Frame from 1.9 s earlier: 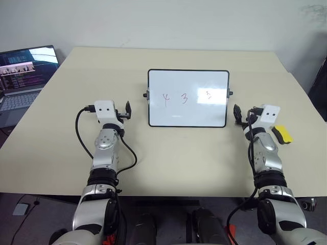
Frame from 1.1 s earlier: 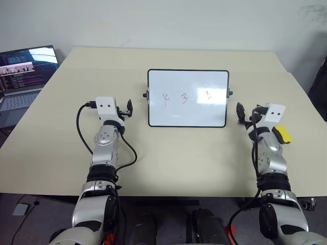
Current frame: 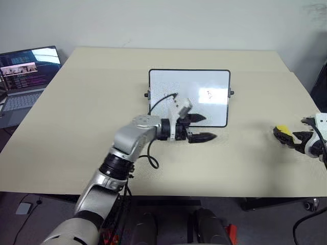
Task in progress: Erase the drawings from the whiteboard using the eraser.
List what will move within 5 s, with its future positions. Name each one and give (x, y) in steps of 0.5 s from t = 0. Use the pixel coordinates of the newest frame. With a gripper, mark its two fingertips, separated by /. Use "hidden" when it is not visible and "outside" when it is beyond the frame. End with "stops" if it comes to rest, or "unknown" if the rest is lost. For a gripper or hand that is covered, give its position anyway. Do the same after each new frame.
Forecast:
yellow and black eraser: (282, 134) (286, 134) (283, 133) (265, 88) (188, 92) (162, 88) (161, 85) (162, 84) (159, 96) (154, 112) (164, 95)
left gripper: (217, 136)/(206, 118) (220, 139)/(209, 121) (223, 141)/(213, 122) (188, 116)/(174, 100) (147, 112)/(129, 102) (150, 117)/(134, 105) (149, 116)/(133, 103) (144, 114)/(127, 100) (144, 116)/(127, 102) (144, 118)/(128, 104) (146, 118)/(130, 104)
right gripper: (273, 132)/(292, 133) (271, 132)/(287, 132) (276, 133)/(286, 131) (256, 88)/(269, 87) (180, 94)/(191, 90) (157, 92)/(166, 86) (157, 89)/(165, 83) (157, 87)/(167, 82) (155, 100)/(163, 94) (151, 115)/(159, 109) (160, 98)/(169, 92)

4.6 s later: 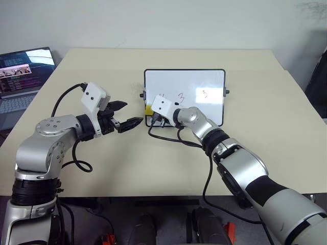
yellow and black eraser: (154, 112) (167, 90) (161, 108) (174, 88) (165, 104) (166, 100) (176, 94) (187, 89) (206, 91) (240, 84) (242, 80)
left gripper: (144, 118)/(128, 104) (146, 118)/(130, 104) (146, 118)/(131, 103) (147, 118)/(132, 103) (148, 117)/(133, 101) (148, 117)/(133, 101) (148, 117)/(134, 101) (148, 118)/(134, 102) (149, 118)/(134, 103) (147, 116)/(133, 99) (147, 114)/(133, 97)
right gripper: (151, 115)/(159, 109) (162, 94)/(171, 88) (158, 112)/(166, 105) (169, 91)/(178, 85) (161, 108)/(170, 102) (162, 104)/(171, 97) (171, 97)/(181, 90) (179, 92)/(190, 85) (197, 93)/(209, 86) (229, 88)/(242, 79) (230, 84)/(243, 75)

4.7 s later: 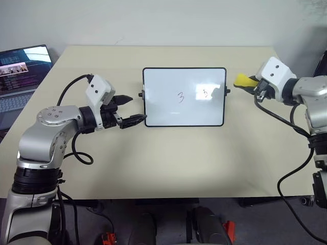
yellow and black eraser: (246, 82) (239, 79) (234, 77) (224, 78) (193, 89) (184, 95) (186, 90) (187, 93) (188, 96) (184, 110) (189, 95)
left gripper: (147, 115)/(133, 99) (147, 113)/(133, 96) (147, 112)/(133, 95) (147, 114)/(134, 96) (152, 119)/(139, 102) (158, 122)/(144, 107) (159, 126)/(144, 112) (161, 124)/(146, 110) stops
right gripper: (235, 86)/(247, 77) (228, 83)/(241, 74) (223, 81)/(236, 72) (213, 82)/(226, 73) (184, 92)/(196, 84) (179, 97)/(189, 92) (181, 93)/(191, 87) (182, 97)/(191, 91) (183, 100)/(192, 93) (180, 114)/(189, 107) (184, 100)/(194, 93)

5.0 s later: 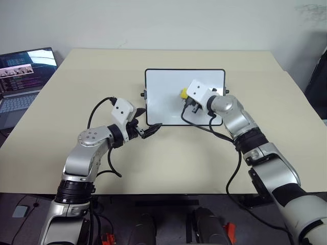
yellow and black eraser: (189, 95) (189, 94) (188, 92) (185, 92) (183, 96) (216, 102) (248, 108) (247, 97) (246, 90) (240, 91) (228, 92)
left gripper: (162, 124)/(147, 109) (163, 124)/(147, 109) (163, 124)/(148, 109) (163, 124)/(148, 109) (162, 124)/(148, 110) (157, 120)/(142, 105) (151, 116)/(136, 101) (151, 117)/(136, 102) (152, 117)/(136, 102) (153, 116)/(138, 101) (155, 115)/(140, 101)
right gripper: (184, 100)/(194, 93) (184, 98)/(193, 91) (184, 96)/(193, 90) (181, 96)/(190, 89) (178, 100)/(188, 94) (208, 105)/(219, 99) (238, 111)/(251, 104) (237, 99)/(251, 93) (235, 92)/(249, 87) (231, 93)/(244, 87) (219, 94)/(232, 88)

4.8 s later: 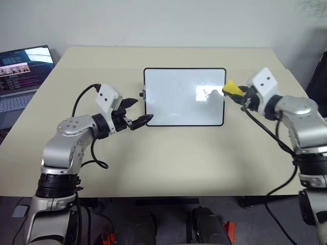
yellow and black eraser: (233, 90) (220, 95) (207, 101) (209, 96) (211, 95) (206, 105) (205, 101) (204, 97) (203, 88) (202, 91) (207, 87)
left gripper: (154, 115)/(138, 100) (157, 116)/(141, 101) (159, 117)/(144, 102) stops
right gripper: (224, 92)/(237, 86) (213, 98)/(225, 92) (202, 103)/(212, 97) (205, 99)/(214, 93) (206, 99)/(215, 92) (201, 108)/(210, 102) (200, 105)/(209, 98) (199, 101)/(208, 94) (198, 92)/(207, 85) (198, 95)/(207, 88) (203, 91)/(212, 84)

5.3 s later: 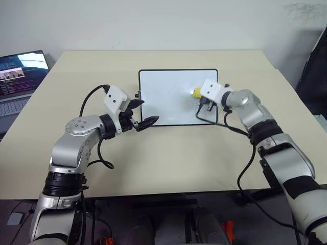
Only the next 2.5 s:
yellow and black eraser: (202, 94) (205, 93) (294, 97) (285, 134) (285, 135) hidden
left gripper: (159, 117)/(145, 102) (158, 117)/(143, 102) (167, 121)/(153, 105) (180, 126)/(168, 109) (182, 126)/(170, 108) (139, 98)/(118, 92)
right gripper: (198, 99)/(207, 91) (198, 96)/(209, 89) (287, 100)/(299, 98) (280, 135)/(291, 133) (274, 130)/(297, 128) (250, 108)/(271, 106)

